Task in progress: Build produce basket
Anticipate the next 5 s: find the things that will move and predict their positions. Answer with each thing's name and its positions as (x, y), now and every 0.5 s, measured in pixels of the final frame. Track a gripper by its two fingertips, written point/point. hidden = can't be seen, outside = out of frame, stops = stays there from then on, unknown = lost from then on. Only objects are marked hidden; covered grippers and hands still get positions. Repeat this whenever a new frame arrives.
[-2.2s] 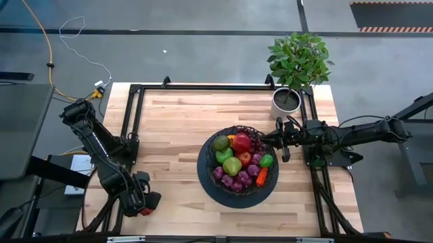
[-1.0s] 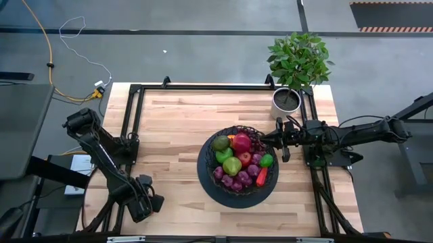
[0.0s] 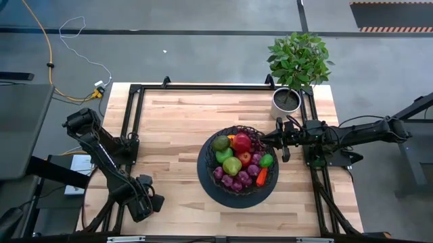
dark red apple: hidden (173, 166) (183, 129) (207, 125) (216, 131) (218, 134) (215, 137) (213, 151) (214, 160) stops
robot's left gripper: (139, 200)/(154, 205) (163, 175)/(173, 180) (178, 119)/(183, 129) (200, 110)/(205, 124) (215, 123)/(218, 137) (215, 123)/(218, 138) (212, 123)/(218, 136) (208, 145)/(219, 152) (208, 152)/(219, 160) stops
robot's right gripper: (259, 139)/(259, 139) (259, 140)/(259, 140) (261, 136)/(261, 136) stops

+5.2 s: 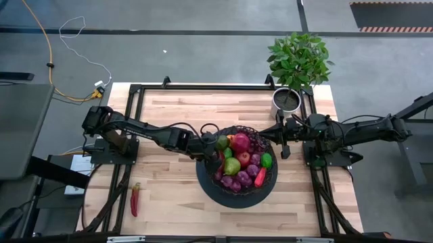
robot's left gripper: (210, 153)/(221, 164) (209, 148)/(218, 159) (195, 115)/(203, 130) (181, 110)/(183, 125) (180, 117)/(181, 132) (180, 117)/(182, 133) (180, 117)/(183, 131) (155, 149)/(168, 158) (139, 169)/(153, 179) (131, 178)/(144, 184) (134, 183)/(144, 189)

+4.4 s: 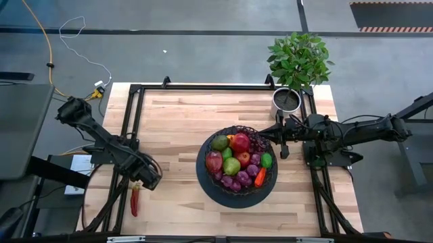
long dark red chili pepper: (135, 200) (135, 200) (135, 200) (135, 200) (136, 201) (137, 202) (137, 202) (140, 197) (159, 168) (178, 139) (187, 126)
robot's left gripper: (132, 178)/(145, 185) (133, 181)/(143, 187) (130, 186)/(140, 192) (132, 187)/(142, 194) (136, 189)/(143, 193) (137, 189)/(142, 192) (137, 189)/(142, 192) (138, 190)/(143, 193) (171, 161)/(174, 163) (176, 114)/(176, 118) (182, 109)/(184, 114)
robot's right gripper: (258, 134)/(258, 134) (258, 134)/(258, 134) (258, 134)/(258, 134) (258, 134)/(258, 134) (258, 134)/(258, 134) (258, 134)/(258, 134) (258, 134)/(258, 134) (258, 134)/(258, 134) (258, 133)/(258, 133) (261, 126)/(261, 126) (262, 124)/(262, 124)

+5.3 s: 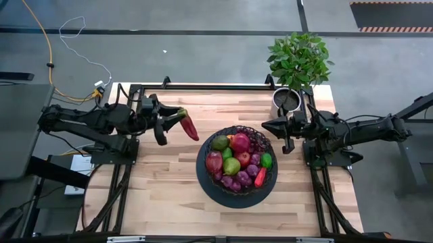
long dark red chili pepper: (188, 125) (202, 134) (238, 148) (254, 161) stops
robot's left gripper: (183, 109)/(185, 114) (197, 116)/(198, 122) (243, 136)/(243, 144) (261, 147)/(261, 154) (258, 146)/(259, 151) (255, 145)/(256, 151) (256, 145)/(257, 154) (250, 123)/(252, 133) (227, 91)/(229, 103) (183, 105)/(183, 106) (178, 104)/(178, 104)
robot's right gripper: (262, 124)/(262, 124) (262, 124)/(262, 124) (267, 119)/(267, 119) (268, 119)/(268, 119) (278, 115)/(278, 115) (275, 116)/(275, 116) (274, 117)/(274, 117) (274, 117)/(274, 117) (267, 122)/(267, 122) (255, 141)/(255, 141) (265, 162)/(265, 162)

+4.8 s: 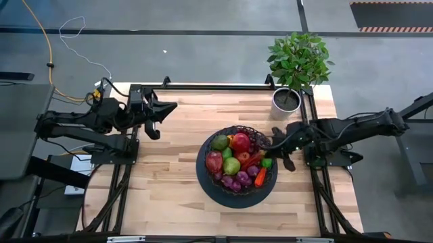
robot's left gripper: (177, 104)/(177, 104) (178, 108)/(178, 108) (182, 114)/(182, 114) (182, 115)/(182, 115) (182, 119)/(182, 119) (185, 125)/(185, 125) (180, 122)/(180, 122) (171, 130)/(171, 130) (169, 133)/(169, 133) (172, 136)/(172, 136) (172, 136)/(172, 136)
robot's right gripper: (263, 156)/(263, 156) (263, 160)/(263, 160) (256, 152)/(256, 152) (254, 145)/(254, 145) (255, 122)/(255, 122) (255, 120)/(255, 120) (255, 122)/(255, 122) (255, 122)/(255, 122) (255, 123)/(255, 123) (256, 127)/(256, 127) (276, 130)/(276, 130)

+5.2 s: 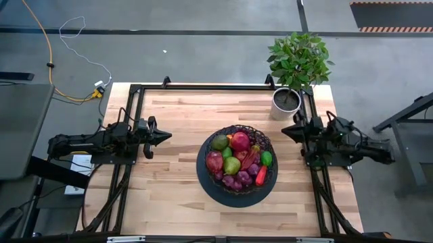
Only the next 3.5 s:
robot's right gripper: (281, 130)/(281, 130) (273, 136)/(273, 136) stops

